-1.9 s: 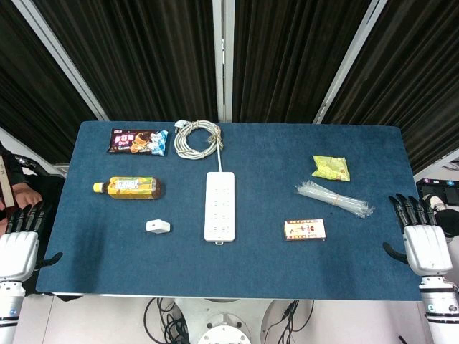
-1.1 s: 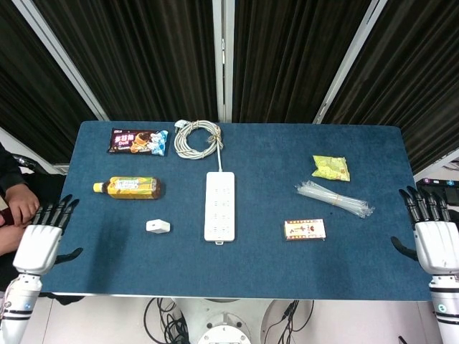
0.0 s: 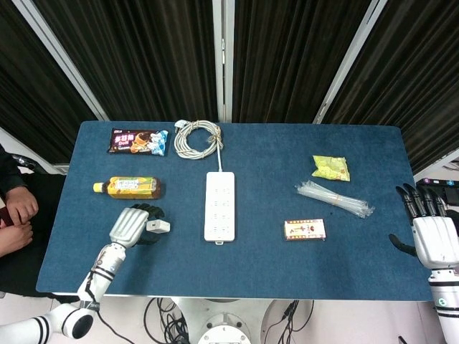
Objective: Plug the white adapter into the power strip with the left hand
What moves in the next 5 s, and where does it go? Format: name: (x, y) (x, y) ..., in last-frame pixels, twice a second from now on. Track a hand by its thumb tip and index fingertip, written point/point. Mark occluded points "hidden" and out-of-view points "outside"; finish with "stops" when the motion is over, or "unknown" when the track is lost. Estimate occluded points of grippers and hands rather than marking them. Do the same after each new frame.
white adapter: (158, 226) (158, 227) (158, 226) (159, 224) (188, 205) (208, 190) (212, 184) stops
left robot hand: (157, 239)/(164, 216) (159, 237)/(165, 219) (158, 236)/(163, 218) (159, 233)/(163, 216) (189, 214)/(195, 196) (210, 199)/(217, 181) (216, 194)/(222, 176) stops
right robot hand: (389, 234)/(397, 187) (394, 231)/(402, 182) (394, 232)/(402, 183) (395, 234)/(404, 185) (397, 235)/(406, 186) (398, 236)/(408, 187) (399, 235)/(410, 187) (400, 235)/(412, 186) (400, 235)/(413, 187) stops
person's right hand: (19, 225)/(31, 224) (19, 225)/(31, 224) (19, 226)/(32, 226) (19, 226)/(32, 225) (18, 225)/(31, 225) (18, 225)/(32, 224) (20, 227)/(36, 223) (21, 228)/(41, 224) (18, 226)/(36, 223) (16, 219)/(27, 220) (12, 212)/(18, 216)

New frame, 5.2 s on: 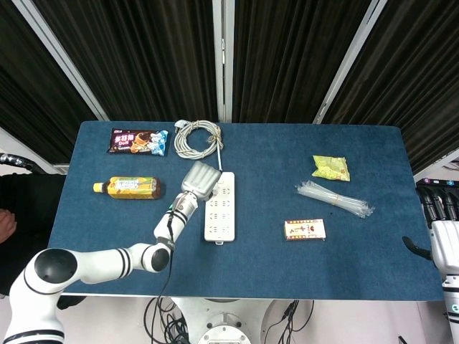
left robot hand: (213, 194)/(220, 177) (214, 194)/(222, 177) (215, 195)/(223, 178) (214, 195)/(224, 173) (214, 195)/(224, 168) (221, 195)/(232, 166) (231, 187)/(239, 178) (229, 184)/(236, 177) (228, 186)/(235, 178) (230, 188)/(236, 180) (231, 190)/(238, 182)

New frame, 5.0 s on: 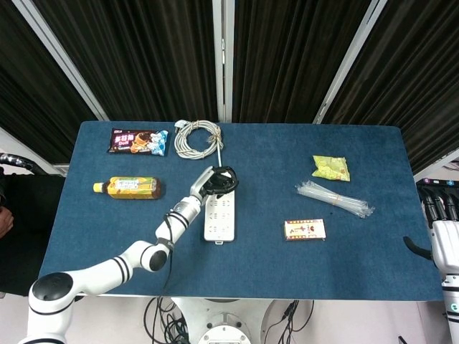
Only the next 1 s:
left robot hand: (231, 190)/(238, 182) (206, 172)/(214, 163) (128, 178)/(122, 136)

